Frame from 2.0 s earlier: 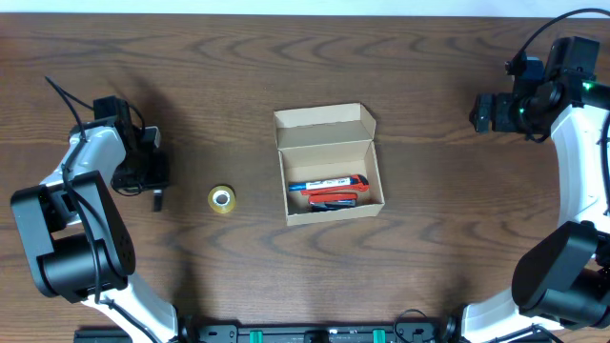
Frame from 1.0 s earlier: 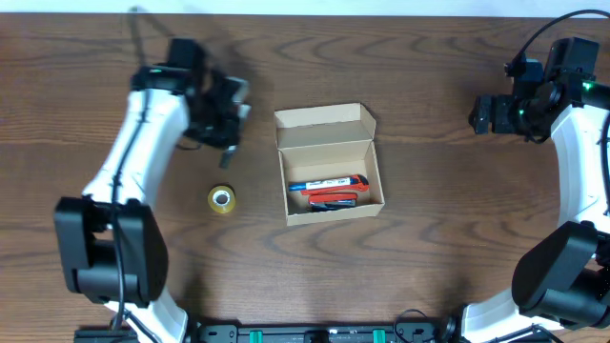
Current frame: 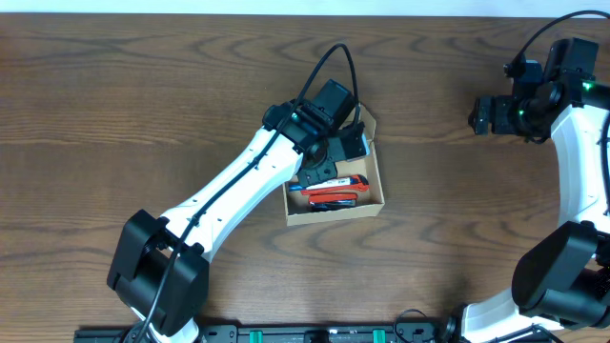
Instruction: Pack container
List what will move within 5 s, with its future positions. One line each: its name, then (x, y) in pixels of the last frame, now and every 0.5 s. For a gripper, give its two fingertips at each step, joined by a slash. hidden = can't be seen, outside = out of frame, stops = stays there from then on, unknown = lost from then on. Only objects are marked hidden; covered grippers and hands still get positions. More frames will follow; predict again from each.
yellow tape roll: hidden hidden hidden hidden (222, 199) (222, 199) (222, 199) (222, 199) (217, 200) (214, 201) (236, 157)
blue-capped white marker: (320, 184) (320, 184) (319, 180) (317, 173) stops
robot's left gripper: (318, 162)/(318, 163) (319, 175)/(320, 177) (314, 179)/(318, 195) (310, 146)/(320, 172) (168, 103)/(219, 119) (166, 161)/(213, 164) (172, 199)/(216, 199) (178, 199)/(221, 197) (193, 202)/(214, 201) (203, 202)/(205, 202) (216, 144)/(218, 145)

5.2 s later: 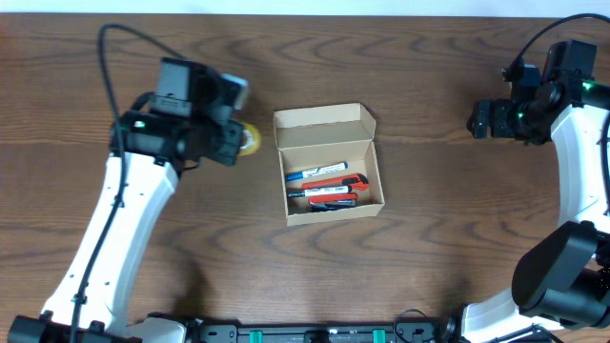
yellow tape roll: (245, 139) (297, 167) (321, 183) (318, 189) (313, 196) stops
robot's left gripper: (238, 134)/(239, 135) (309, 162)/(310, 164) (319, 169)/(319, 170) (315, 184)/(316, 186) (306, 171)/(316, 200) (294, 119)/(313, 160) (198, 103)/(240, 127) (175, 108)/(176, 108) (203, 106)/(203, 106) (229, 123)/(229, 123) (234, 128)/(234, 128)
robot's right gripper: (471, 124)/(518, 127) (471, 124)/(518, 126) (471, 124)/(518, 126) (471, 124)/(518, 127) (471, 124)/(518, 127) (472, 122)/(518, 125) (471, 111)/(517, 114) (493, 99)/(493, 99) (469, 111)/(469, 111) (433, 107)/(433, 107) (409, 120)/(409, 120)

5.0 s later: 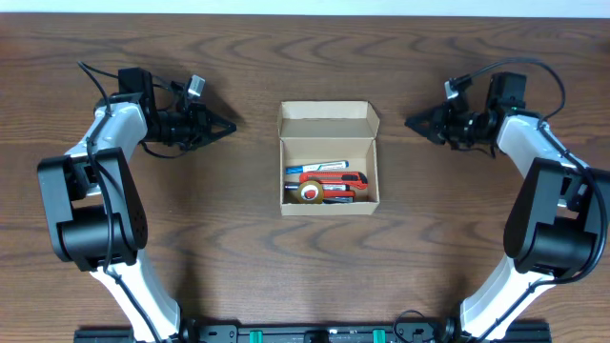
cardboard box with hinged lid: (329, 158) (329, 158) (329, 158) (329, 158) (329, 158) (329, 156) (330, 151) (331, 145) (331, 144) stops
robot's left gripper: (234, 128)/(234, 127) (249, 129)/(249, 128) (255, 132)/(255, 132) (261, 127)/(262, 127) (273, 136)/(273, 136) (278, 136)/(278, 136) (283, 122)/(284, 122) (288, 119)/(288, 118) (288, 118)/(288, 118) (287, 116)/(288, 116) (282, 117)/(283, 117)
robot's right gripper: (408, 122)/(408, 122) (394, 127)/(394, 127) (385, 133)/(385, 133) (377, 134)/(377, 134) (371, 134)/(371, 134) (364, 132)/(364, 132) (363, 128)/(363, 128) (362, 126)/(362, 126) (361, 126)/(361, 126) (362, 121)/(362, 121) (365, 116)/(365, 116)

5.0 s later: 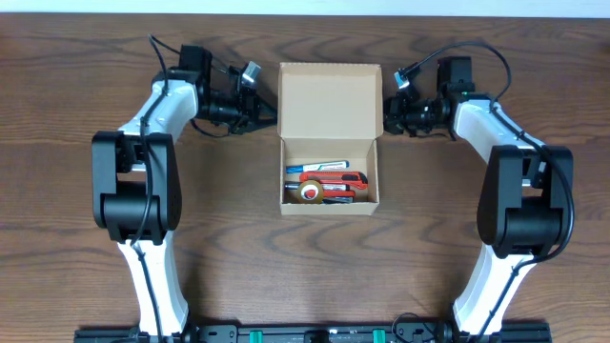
cardboard box with hinged lid: (330, 139) (330, 139) (320, 142) (320, 148) (315, 160) (318, 168) (320, 176) stops
blue-capped white marker: (317, 168) (317, 168) (311, 170) (311, 170) (305, 173) hidden hidden hidden hidden hidden hidden
robot's left gripper: (282, 117)/(283, 117) (280, 109)/(280, 108) (278, 114)/(278, 114) (274, 104)/(275, 104) (277, 114)/(278, 114) (292, 124)/(293, 124) (285, 154)/(287, 155) (203, 133)/(214, 135) (178, 129)/(194, 130) (145, 124)/(163, 123) (142, 125)/(160, 123)
robot's right gripper: (365, 116)/(365, 116) (365, 112)/(365, 112) (358, 112)/(358, 112) (357, 110)/(357, 110) (355, 117)/(355, 117) (361, 121)/(361, 121) (387, 121)/(387, 121) (355, 134)/(355, 134) (352, 165)/(352, 165) (353, 166)/(353, 166) (354, 184)/(354, 184)

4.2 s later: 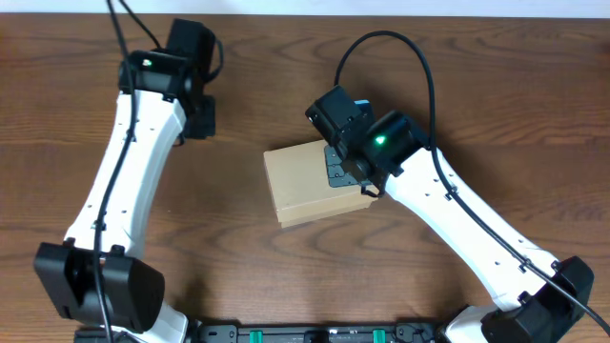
robot's left gripper: (172, 126)/(188, 126) (142, 124)/(159, 123) (143, 126)/(161, 125) (144, 127)/(161, 126) (147, 127)/(168, 126) (130, 105)/(178, 102) (119, 87)/(173, 82) (108, 119)/(155, 110) (114, 183)/(168, 172) (115, 190)/(171, 181) (123, 214)/(177, 205)
robot's right gripper: (353, 165)/(353, 165) (354, 172)/(354, 172) (353, 188)/(353, 188) (353, 191)/(353, 191) (324, 158)/(360, 156) (398, 71)/(446, 74) (442, 67)/(493, 68) (445, 97)/(492, 100) (447, 154)/(498, 158) (440, 175)/(496, 176) (441, 175)/(498, 177)

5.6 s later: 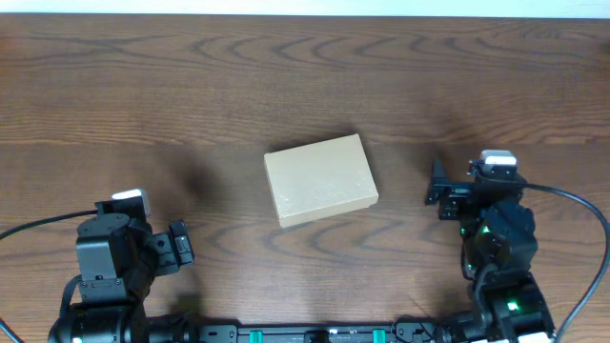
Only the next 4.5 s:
robot's left gripper: (128, 233)/(181, 223) (128, 233)/(181, 223) (128, 233)/(181, 223) (128, 233)/(181, 223) (128, 233)/(181, 223) (128, 233)/(181, 223) (128, 233)/(181, 223) (128, 232)/(181, 223) (147, 182)/(197, 180) (140, 187)/(194, 190)
robot's right gripper: (437, 158)/(493, 160) (443, 164)/(502, 163) (450, 173)/(511, 173) (435, 183)/(492, 180) (420, 196)/(472, 187) stops

